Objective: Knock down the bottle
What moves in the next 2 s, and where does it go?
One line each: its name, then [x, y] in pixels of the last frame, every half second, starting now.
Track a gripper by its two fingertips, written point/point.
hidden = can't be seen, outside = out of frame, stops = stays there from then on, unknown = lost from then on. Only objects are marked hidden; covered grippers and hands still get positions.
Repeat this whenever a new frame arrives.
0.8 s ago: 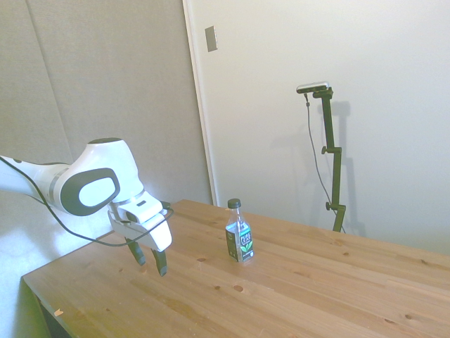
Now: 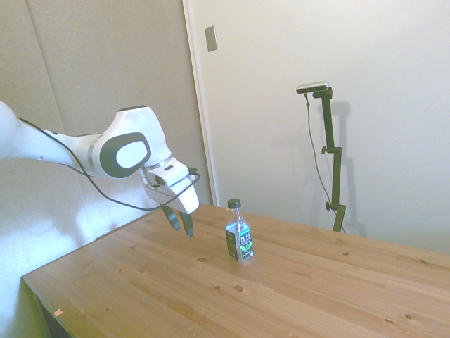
clear plastic tea bottle with green label: [239, 235] [239, 235] [239, 235] [242, 232] [269, 237]
gripper: [191, 234]/[177, 227] [211, 220]/[204, 217] [225, 217]/[224, 217] [235, 206]/[235, 206] [255, 207]/[255, 207]

